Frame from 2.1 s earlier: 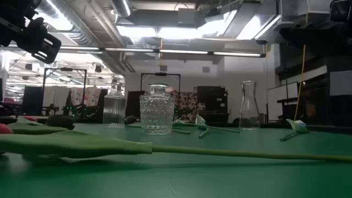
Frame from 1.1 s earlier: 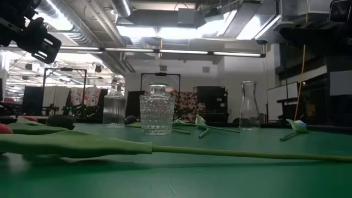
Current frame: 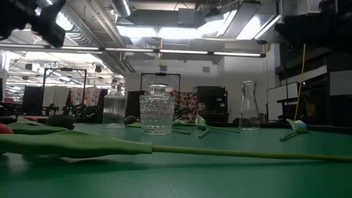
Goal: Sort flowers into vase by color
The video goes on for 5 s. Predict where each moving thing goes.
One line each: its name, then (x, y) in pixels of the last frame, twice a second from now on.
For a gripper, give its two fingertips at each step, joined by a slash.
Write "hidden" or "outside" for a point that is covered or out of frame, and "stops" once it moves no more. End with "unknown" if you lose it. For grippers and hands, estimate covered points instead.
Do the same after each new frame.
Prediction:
small red tulip: (17, 121) (17, 121) (17, 121) (17, 121) (17, 121) (17, 121) (17, 121) (18, 121) (48, 112) (104, 53) (105, 36)
robot's left gripper: outside outside outside (85, 9)/outside (45, 47)/(64, 45) (17, 93)/(42, 94) outside/(20, 126) (14, 129)/(21, 129) (61, 109)/(61, 109) (107, 50)/(107, 50) (111, 22)/(111, 22)
robot's right gripper: (283, 18)/(275, 25) (273, 24)/(270, 34) (273, 24)/(270, 35) (274, 24)/(270, 35) (274, 24)/(270, 34) (275, 23)/(270, 33) (274, 23)/(270, 34) (272, 32)/(268, 42) (271, 36)/(268, 45) (271, 38)/(268, 47) (270, 39)/(268, 48)

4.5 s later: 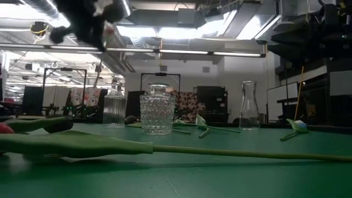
small red tulip: (104, 53) (105, 36) (108, 25) (114, 23) (119, 20) (119, 30) (123, 44) (120, 55) (121, 55) (123, 52) (123, 58)
robot's left gripper: (107, 50)/(107, 50) (111, 22)/(111, 22) (116, 23)/(116, 23) outside (127, 21)/(127, 21) (122, 33)/(122, 33) (127, 45)/(127, 45) (122, 52)/(123, 51) (122, 58)/(124, 55) (120, 60)/(127, 54) (115, 62)/(124, 52)
robot's right gripper: (271, 38)/(268, 47) (270, 39)/(268, 48) (270, 39)/(268, 48) (269, 42)/(268, 50) (269, 41)/(268, 50) (268, 43)/(268, 52) (268, 45)/(269, 53) (268, 42)/(269, 51) (269, 40)/(268, 48) stops

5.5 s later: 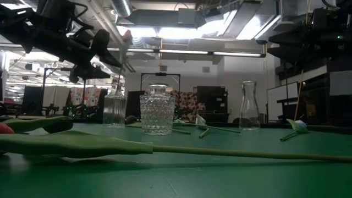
red tulip: (193, 125) (193, 125) (193, 125) (193, 125) (193, 125) (189, 114) (182, 84) (174, 54) (167, 31) (163, 21) (162, 19)
robot's left gripper: (111, 77)/(120, 67) (112, 69)/(120, 57) (110, 62)/(117, 48) (110, 63)/(117, 49) (108, 68)/(116, 54) (108, 68)/(116, 54) (111, 67)/(117, 52) (110, 45)/(111, 26) (112, 13)/outside (127, 9)/outside (138, 7)/outside
robot's right gripper: (269, 38)/(268, 49) (261, 22)/(262, 29) (204, 63)/(206, 64) (180, 96)/(184, 98) (184, 122)/(188, 121) (186, 126)/(187, 126) (179, 115)/(179, 115) (176, 68)/(177, 68) (159, 17)/(159, 17) (154, 3)/(154, 4) (152, 1)/(152, 1)

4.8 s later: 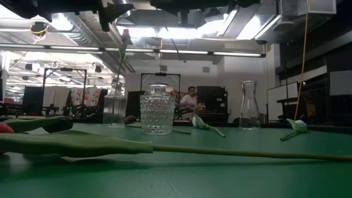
red tulip: (163, 20) (162, 17) (162, 16) (158, 12) (158, 11) (157, 11) (156, 11) (130, 13) (113, 25) (111, 32) (110, 39)
robot's left gripper: (134, 6)/outside (143, 7)/outside (145, 5)/outside (153, 4)/outside (157, 3)/outside (157, 3)/outside (157, 5)/(157, 5) (129, 9)/(129, 9) (116, 28)/(116, 28) (114, 38)/(114, 38) (115, 39)/(115, 39)
robot's right gripper: (152, 1)/(152, 2) outside outside outside outside outside outside outside outside outside outside

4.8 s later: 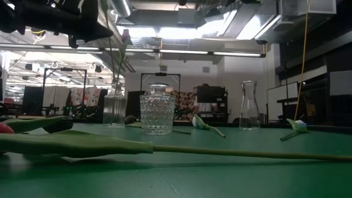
red tulip: (109, 36) (111, 43) (112, 50) (112, 55) (108, 58) stops
red tulip: (146, 148) (146, 148) (146, 148) (146, 148) (146, 148) (146, 148) (146, 148) (146, 148) (146, 148) (146, 148) (144, 93)
robot's left gripper: (113, 35)/(113, 35) (117, 45)/(117, 45) (115, 58)/(115, 58) (117, 66)/(118, 65) (117, 64)/(121, 60) (108, 63)/(114, 59) (90, 60)/(94, 50) (91, 52)/(90, 36) stops
robot's right gripper: outside outside outside outside outside outside (159, 6)/(154, 15) (143, 9)/(139, 24) (143, 39)/(131, 54) (161, 150)/(153, 143) (171, 153)/(170, 152)

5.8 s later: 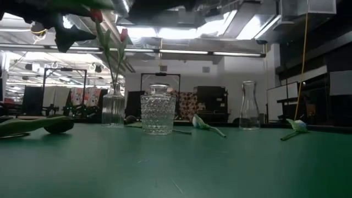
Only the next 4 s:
robot's left gripper: (96, 37)/(92, 17) (97, 11)/outside outside outside outside outside outside outside outside
robot's right gripper: (131, 14)/(131, 14) outside outside outside outside outside outside outside outside

